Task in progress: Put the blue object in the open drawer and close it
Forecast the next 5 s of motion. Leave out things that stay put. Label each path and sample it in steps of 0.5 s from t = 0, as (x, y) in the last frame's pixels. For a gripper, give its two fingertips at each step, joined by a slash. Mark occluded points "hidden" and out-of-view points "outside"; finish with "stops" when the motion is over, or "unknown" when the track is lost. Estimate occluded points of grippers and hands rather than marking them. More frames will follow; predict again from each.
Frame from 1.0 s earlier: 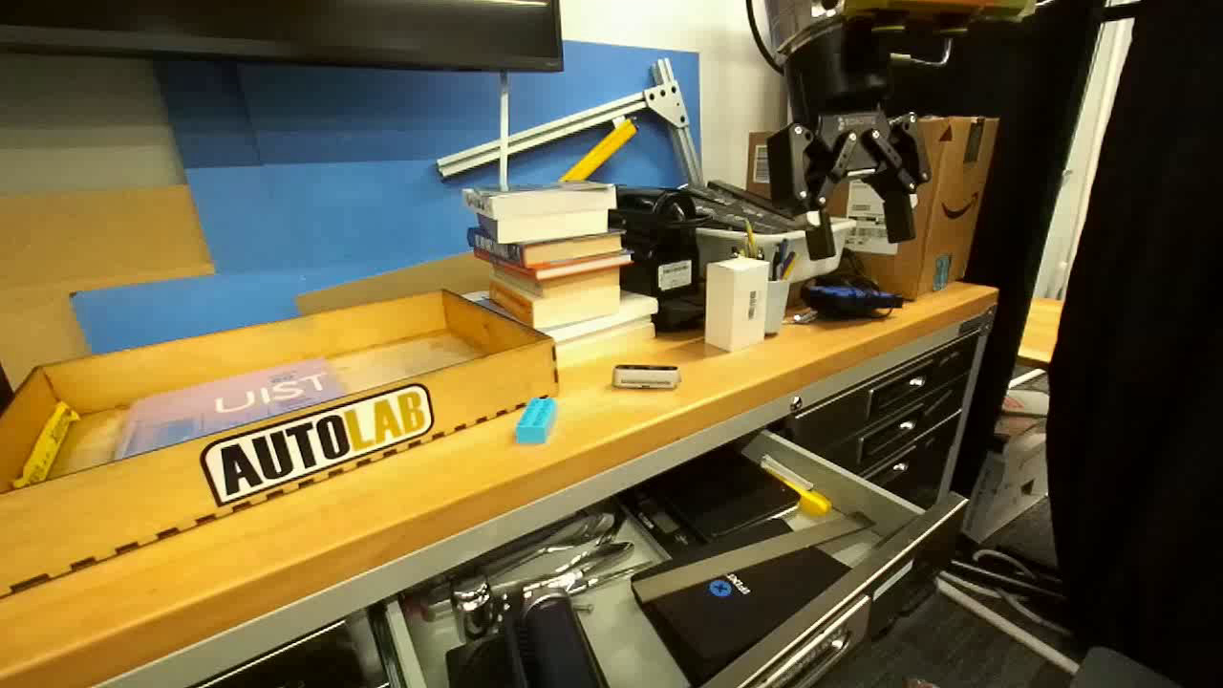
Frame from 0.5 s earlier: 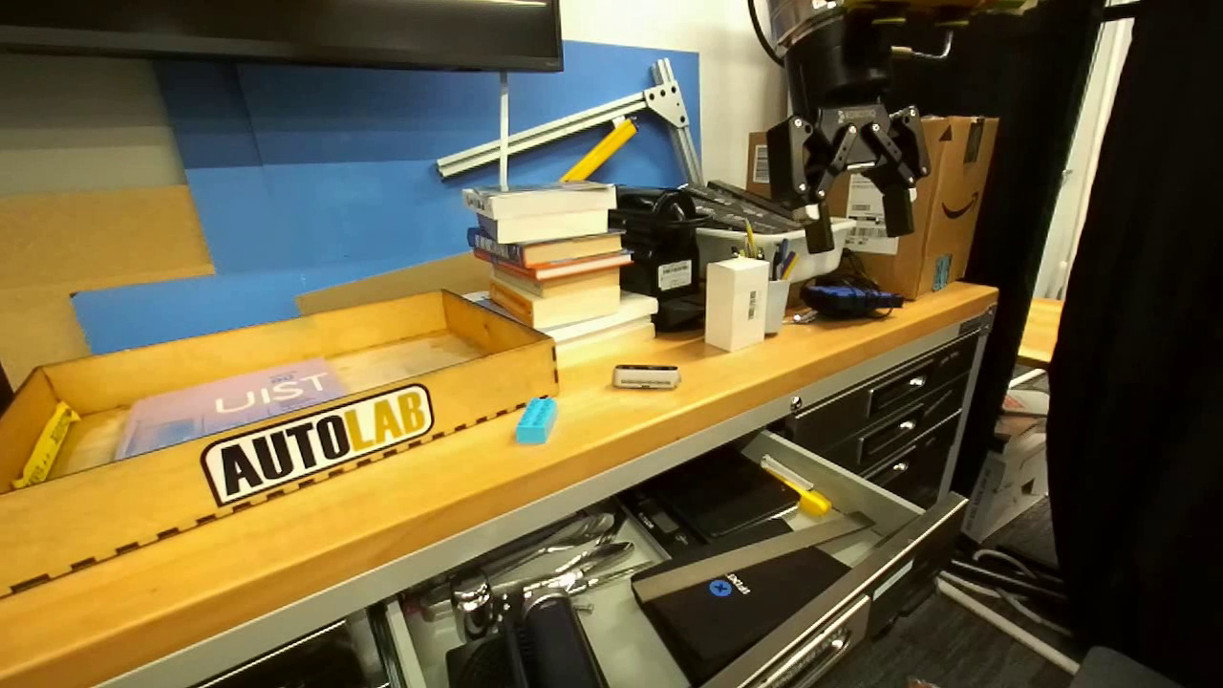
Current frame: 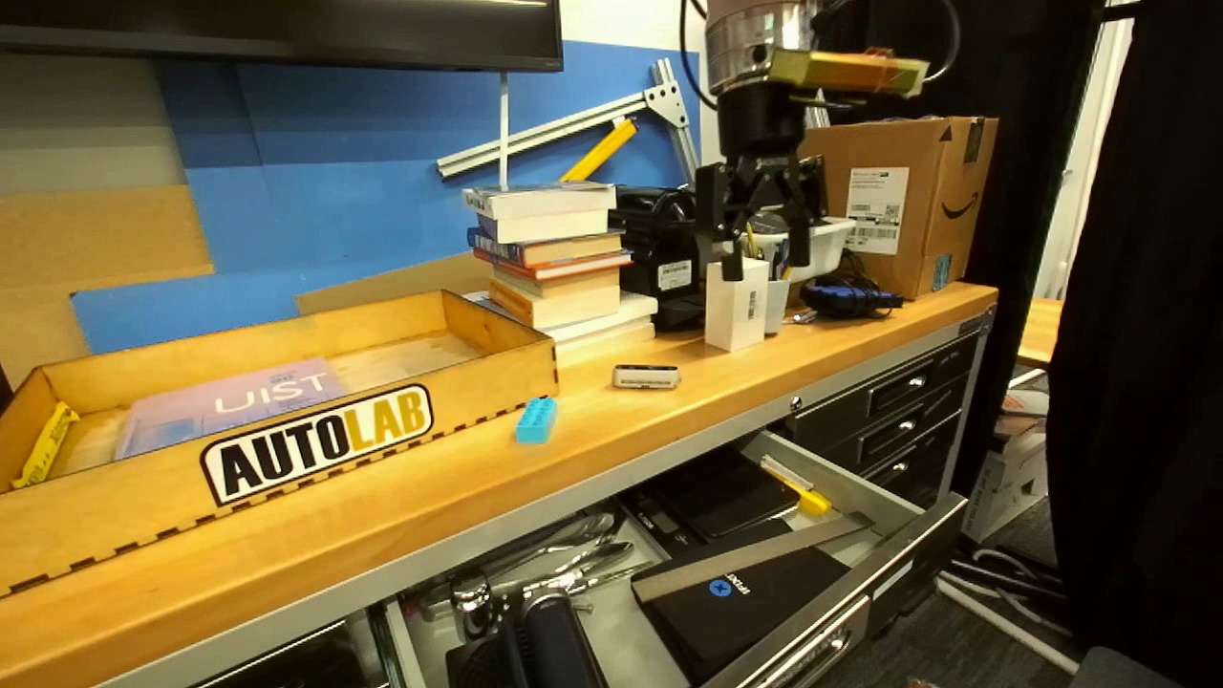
blue toy brick: (537, 420) (537, 420) (537, 420) (537, 420) (549, 418) (600, 437) (673, 470) (738, 516) (761, 577) (771, 587) (785, 594)
metal drawer with black front: (678, 579) (678, 579) (678, 579) (678, 579) (678, 579) (678, 579) (678, 579) (678, 579) (682, 582) (691, 589) (703, 598)
gripper: (799, 268)/(739, 283) (660, 338)/(600, 349) (590, 364)/(516, 370) (572, 398)/(493, 410) (591, 415)/(533, 424) (601, 411)/(573, 416) (680, 416)/(652, 423) (753, 519)/(723, 527) (789, 571)/(728, 584) (858, 570)/(775, 591) (920, 527)/(837, 553)

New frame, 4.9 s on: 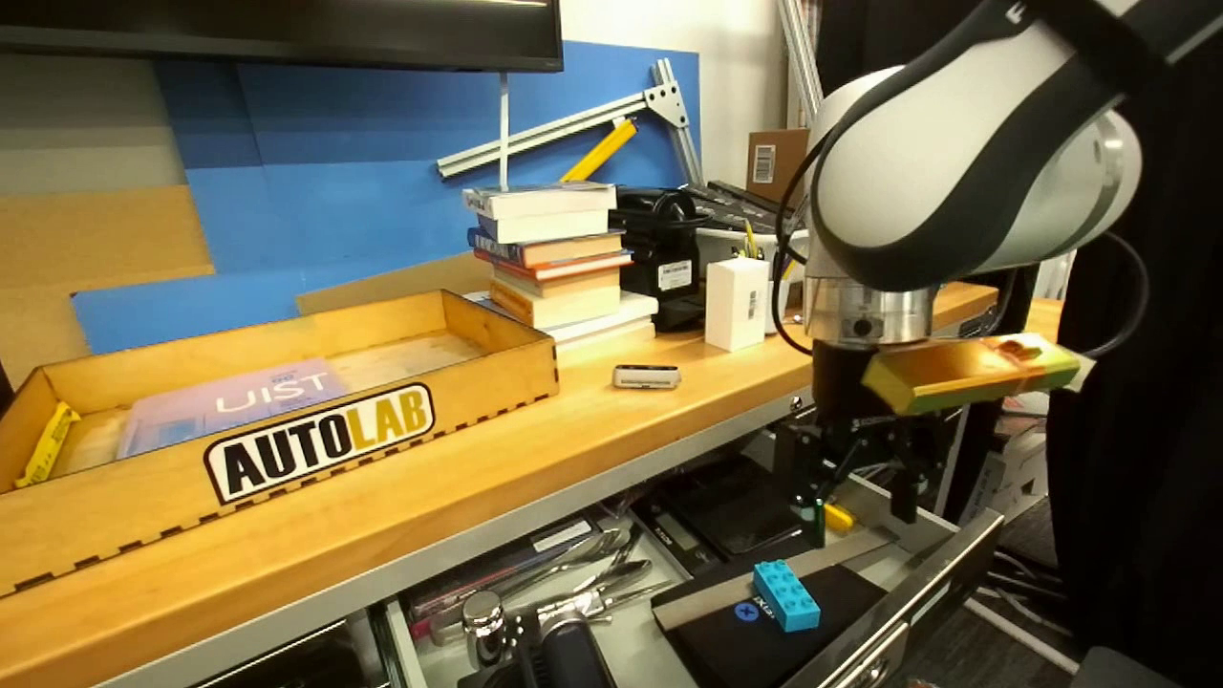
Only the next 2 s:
blue toy brick: (785, 594) (785, 594) (784, 593) (759, 573) (696, 524)
metal drawer with black front: (703, 598) (703, 598) (702, 597) (680, 583) (631, 552)
gripper: (899, 520)/(817, 544) (987, 568)/(913, 609) (966, 612)/(926, 671) (935, 596)/(889, 653) (827, 573)/(754, 598)

